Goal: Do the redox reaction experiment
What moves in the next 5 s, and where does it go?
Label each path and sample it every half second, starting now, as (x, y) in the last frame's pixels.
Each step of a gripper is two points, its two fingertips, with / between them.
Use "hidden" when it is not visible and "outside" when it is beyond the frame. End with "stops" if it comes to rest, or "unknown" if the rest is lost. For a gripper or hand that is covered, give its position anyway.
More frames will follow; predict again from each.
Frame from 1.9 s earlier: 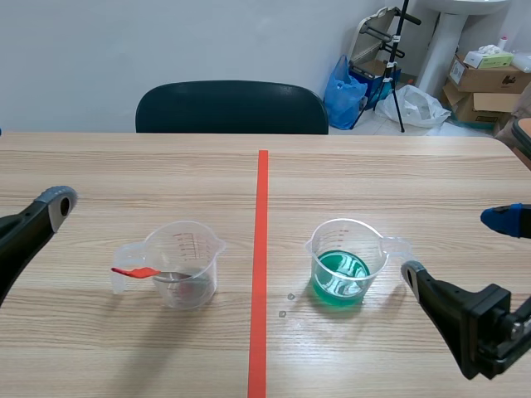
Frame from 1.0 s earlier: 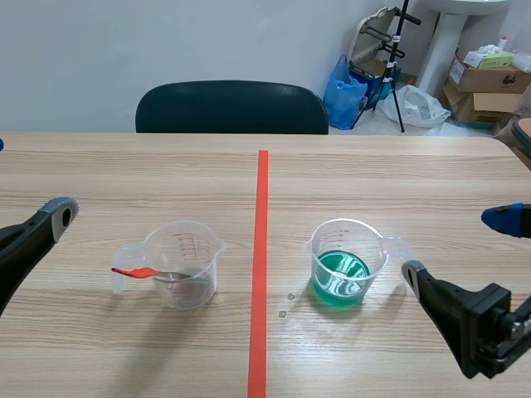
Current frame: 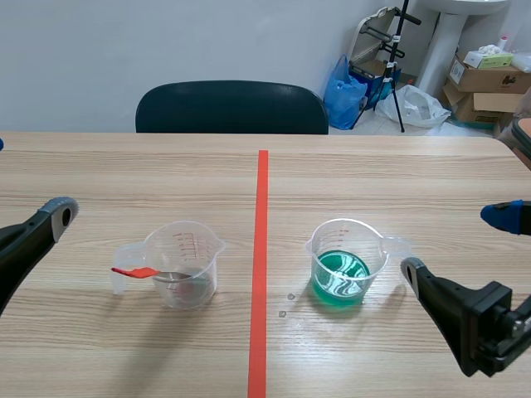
metal strip with red tab: (168, 284) (168, 284) (168, 284) (168, 284) (168, 284) (168, 284) (168, 284) (173, 271) (175, 262) (176, 256) (169, 244)
robot's left gripper: outside/(60, 196) outside/(60, 196) outside/(56, 217) outside outside outside stops
robot's right gripper: (418, 259)/(493, 214) (414, 244)/(489, 197) (368, 193)/(437, 141) (257, 256)/(312, 182) (169, 308)/(218, 212) (132, 289)/(182, 196) (123, 275)/(175, 183) (143, 239)/(166, 200) (154, 219)/(155, 218) (158, 218)/(158, 217) (151, 197)/(152, 196)

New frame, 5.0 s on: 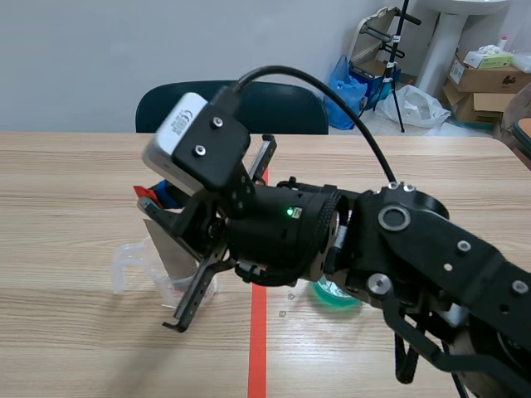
metal strip with red tab: (169, 244) (166, 218) (160, 192) (151, 169) (147, 163) (146, 164) (143, 164) stops
robot's right gripper: (151, 197)/(152, 196) (149, 157)/(150, 156) (146, 121)/(147, 120) (118, 74)/(119, 73) (115, 71)/(116, 71) (115, 71)/(116, 71) (112, 70)/(113, 69) stops

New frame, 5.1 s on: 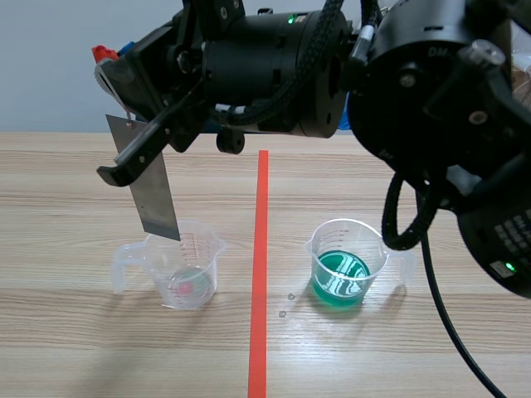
metal strip with red tab: (141, 164) (140, 165) (139, 158) (173, 152) (230, 145) (290, 144) (345, 155) (371, 163) (383, 163) stops
robot's right gripper: (111, 69)/(112, 69) (111, 69)/(112, 69) (110, 69)/(111, 68) (138, 44)/(139, 43) (210, 50)/(211, 49) (303, 52)/(304, 52) (369, 67)/(370, 66) (404, 69)/(404, 68) (420, 75)/(421, 74) stops

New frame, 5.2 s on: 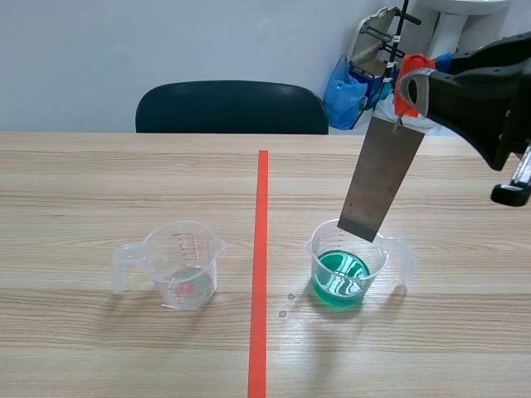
robot's left gripper: outside outside outside outside outside outside outside outside (64, 171)/(64, 171) (207, 195)/(207, 195) (293, 198)/(293, 198)

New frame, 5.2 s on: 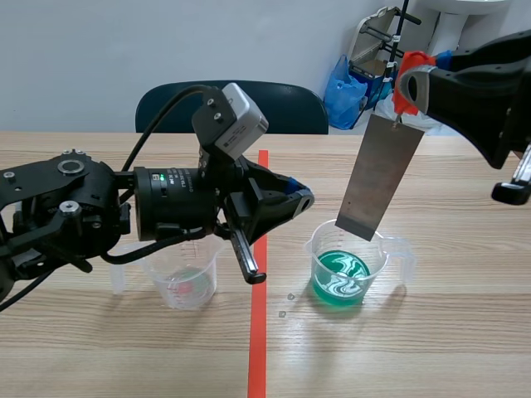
robot's left gripper: (306, 195)/(306, 195) (318, 193)/(318, 193) (266, 193)/(266, 193) outside outside outside outside stops

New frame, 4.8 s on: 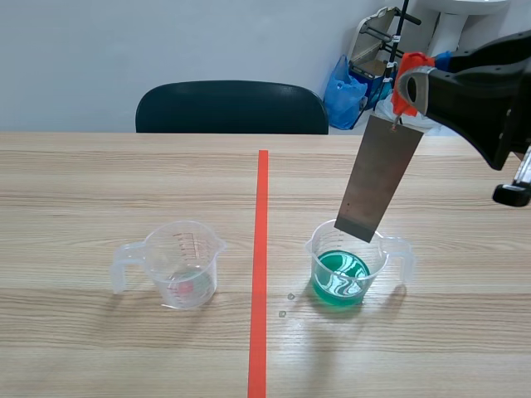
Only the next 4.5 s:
metal strip with red tab: (382, 163) (382, 163) (382, 163) (382, 163) (382, 163) (382, 165) (381, 173) (379, 181) (376, 206) (366, 226)
robot's right gripper: (416, 76)/(416, 75) (416, 76)/(416, 75) (416, 76)/(416, 75) (416, 76)/(416, 75) (416, 76)/(416, 75) (416, 76)/(416, 75) (415, 77)/(416, 76) (410, 100)/(410, 100) (400, 132)/(401, 132) (379, 175)/(379, 175)

